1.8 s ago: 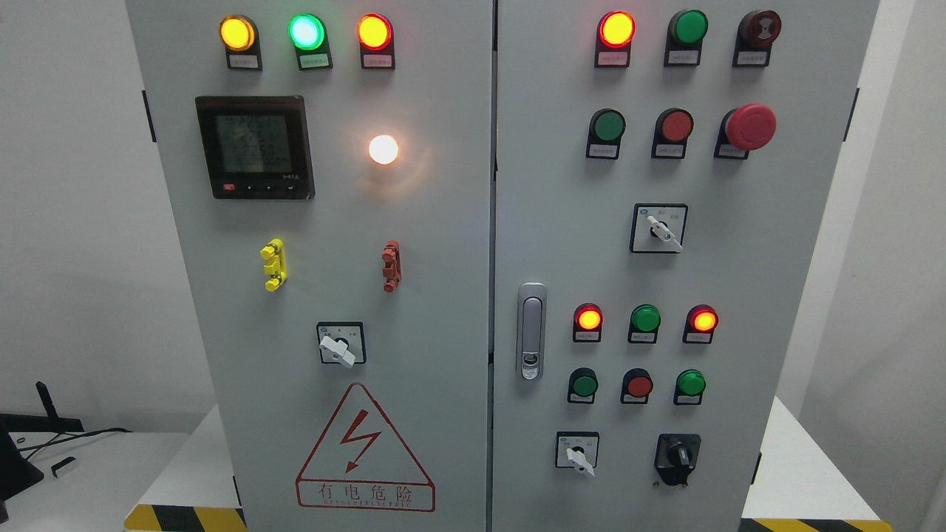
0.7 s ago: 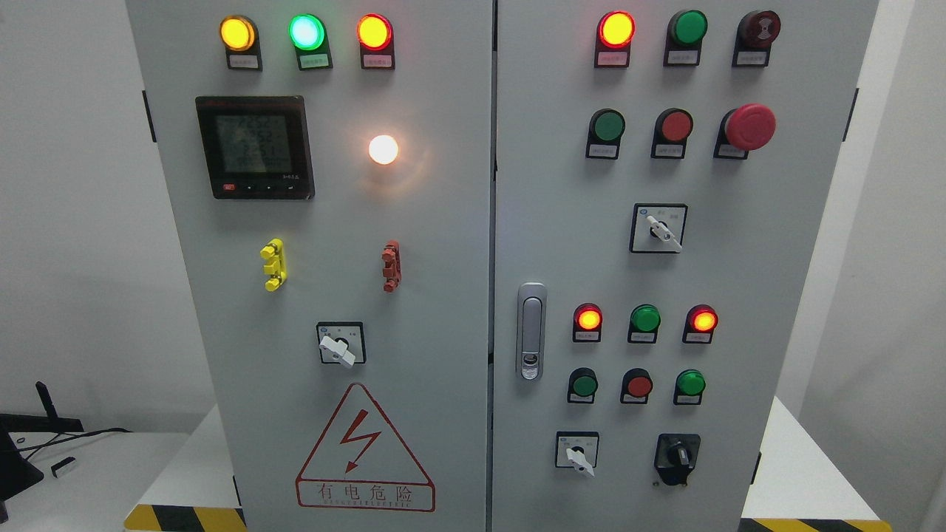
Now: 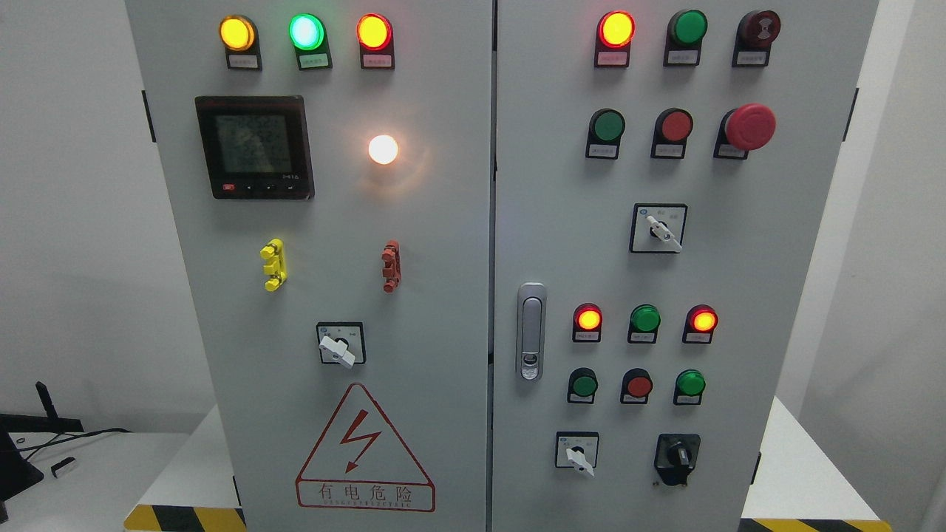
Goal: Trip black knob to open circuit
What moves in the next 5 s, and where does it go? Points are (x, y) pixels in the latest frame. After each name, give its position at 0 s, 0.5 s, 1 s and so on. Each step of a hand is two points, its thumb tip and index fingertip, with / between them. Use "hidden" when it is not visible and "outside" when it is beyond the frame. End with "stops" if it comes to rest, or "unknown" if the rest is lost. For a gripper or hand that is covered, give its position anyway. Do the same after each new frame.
robot hand: outside outside outside outside outside outside outside outside (723, 531)/(740, 517) (715, 526)/(733, 505) (704, 524)/(728, 501)

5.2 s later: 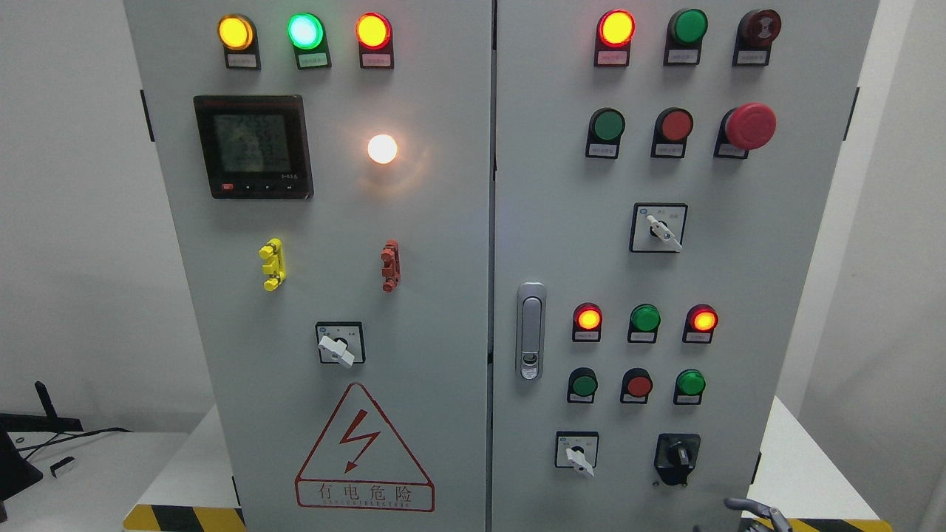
robot hand: (699, 526)/(726, 502) (700, 511)/(721, 491) (701, 495)/(717, 480) (697, 489)/(709, 475) (693, 485)/(703, 476) (689, 483)/(698, 474) (686, 480)/(694, 472) (683, 477)/(689, 470) stops

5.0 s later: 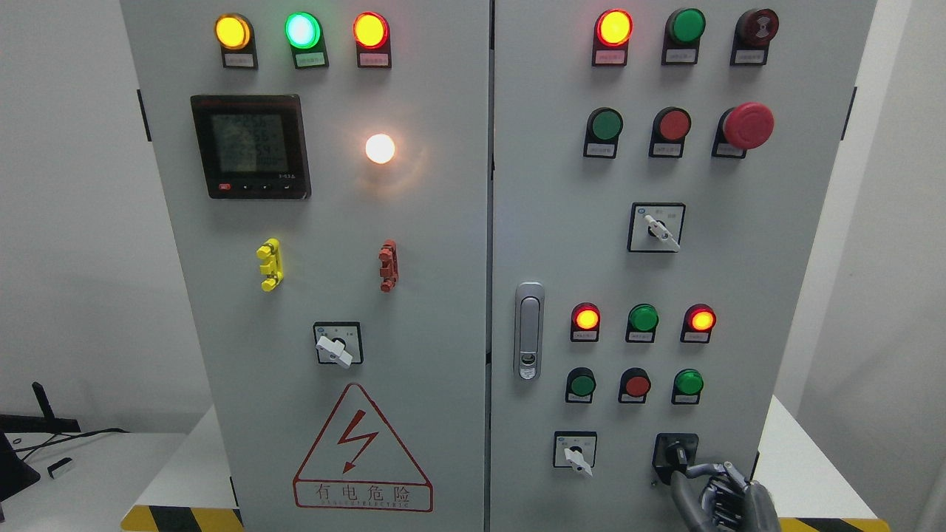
robot hand: (677, 474)/(686, 471) (677, 474)/(685, 472) (676, 473)/(684, 471) (667, 473)/(679, 471) (652, 473)/(674, 469) (651, 471)/(674, 467) (652, 468)/(672, 466) (651, 467)/(670, 465) (652, 467)/(671, 466) stops

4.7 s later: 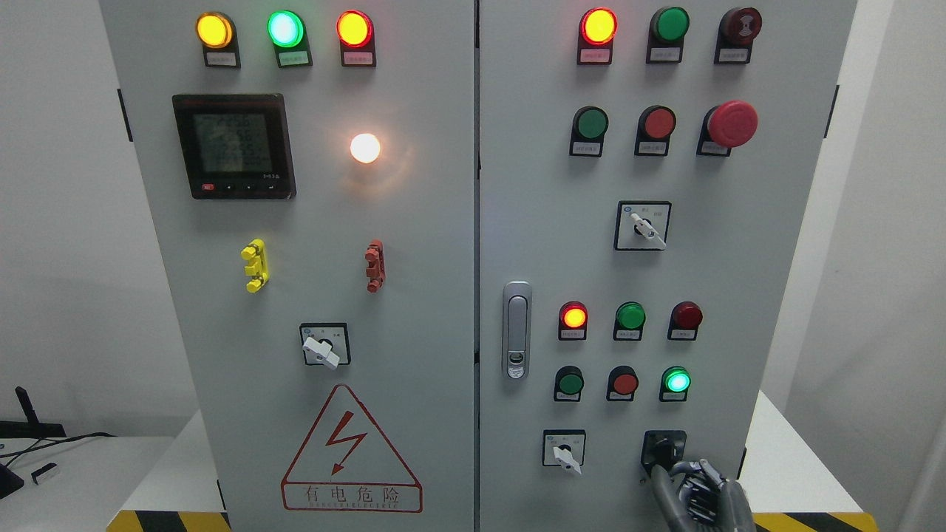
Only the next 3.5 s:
robot hand: (656, 468)/(671, 468) (660, 470)/(673, 470) (665, 472)/(675, 471) (669, 473)/(677, 472) (674, 477)/(680, 474) (682, 496)/(689, 481) (690, 526)/(701, 516) outside

